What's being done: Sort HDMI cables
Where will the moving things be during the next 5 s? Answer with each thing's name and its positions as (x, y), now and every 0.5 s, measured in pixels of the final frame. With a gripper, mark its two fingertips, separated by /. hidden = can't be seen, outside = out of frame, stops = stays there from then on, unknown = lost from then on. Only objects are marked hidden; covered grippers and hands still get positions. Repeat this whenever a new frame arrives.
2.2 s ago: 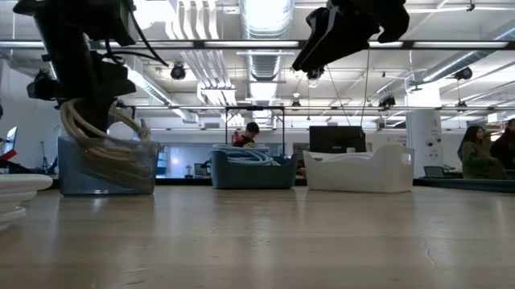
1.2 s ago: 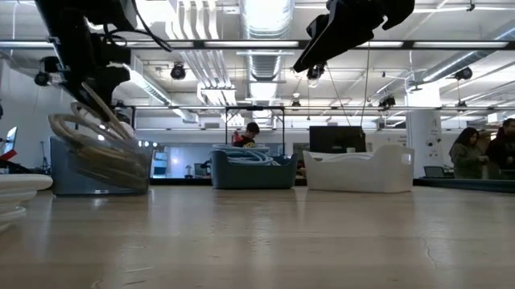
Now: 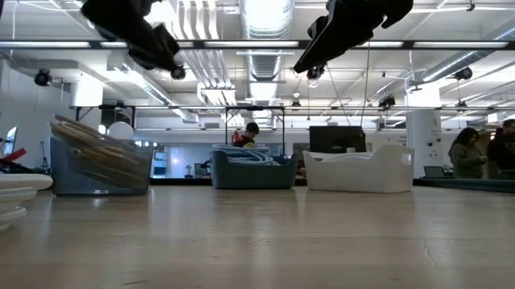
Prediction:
white coiled HDMI cable: (13, 199) (13, 199) (8, 197) (65, 177) (150, 134) (212, 92) (219, 91) (231, 86) (238, 82) (240, 80) (243, 79)
robot's left gripper: (176, 67)/(162, 52) (95, 161)/(59, 141) (7, 226)/outside (77, 191)/(74, 190) (198, 82)/(198, 83) (207, 52)/(207, 54) (207, 57)/(207, 59) (216, 50)/(217, 52) (225, 35)/(226, 36) stops
robot's right gripper: (303, 65)/(297, 70) (304, 66)/(296, 70) (306, 69)/(294, 67) (303, 66)/(290, 62) (277, 50)/(274, 54) (247, 54)/(251, 63) (250, 36)/(255, 48) (243, 39)/(247, 49) (247, 54)/(253, 61) (252, 63)/(254, 64) (254, 64)/(254, 64)

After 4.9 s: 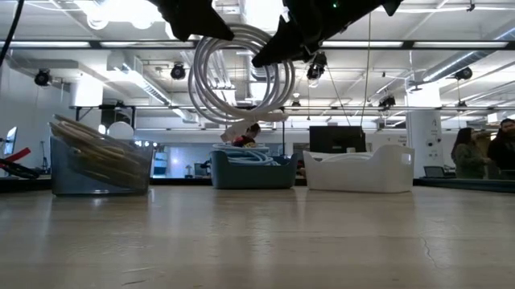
white coiled HDMI cable: (242, 78) (271, 86) (324, 106) (358, 127) (356, 137) (357, 134) (357, 119) (360, 140) (359, 150) stops
robot's left gripper: (227, 33)/(229, 35) (223, 37)/(228, 42) (223, 37)/(228, 42) (224, 38)/(228, 44) (224, 39)/(228, 44) (224, 39)/(229, 45) (224, 40)/(229, 46) (224, 41)/(229, 46) (224, 41)/(229, 47) (208, 15)/(215, 19) (160, 10)/(163, 6)
robot's right gripper: (254, 64)/(254, 64) (268, 77)/(268, 77) (341, 82)/(341, 82) (358, 123)/(358, 123) (361, 130)/(365, 130) (362, 129)/(364, 129) (362, 108)/(362, 108) (368, 133)/(368, 133) (370, 136)/(374, 136) (371, 113)/(378, 113) (375, 64)/(375, 69)

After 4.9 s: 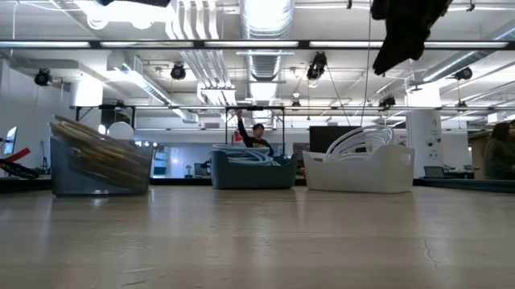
robot's left gripper: (167, 6)/(170, 1) (149, 35)/(150, 31) (130, 34)/(127, 29) (118, 40)/(114, 35) (121, 59)/(117, 56) stops
robot's right gripper: (374, 71)/(375, 76) (393, 32)/(384, 42) (412, 31)/(402, 41) (423, 4)/(412, 15) (420, 18)/(409, 27) (416, 62)/(407, 68) (415, 70)/(408, 76) stops

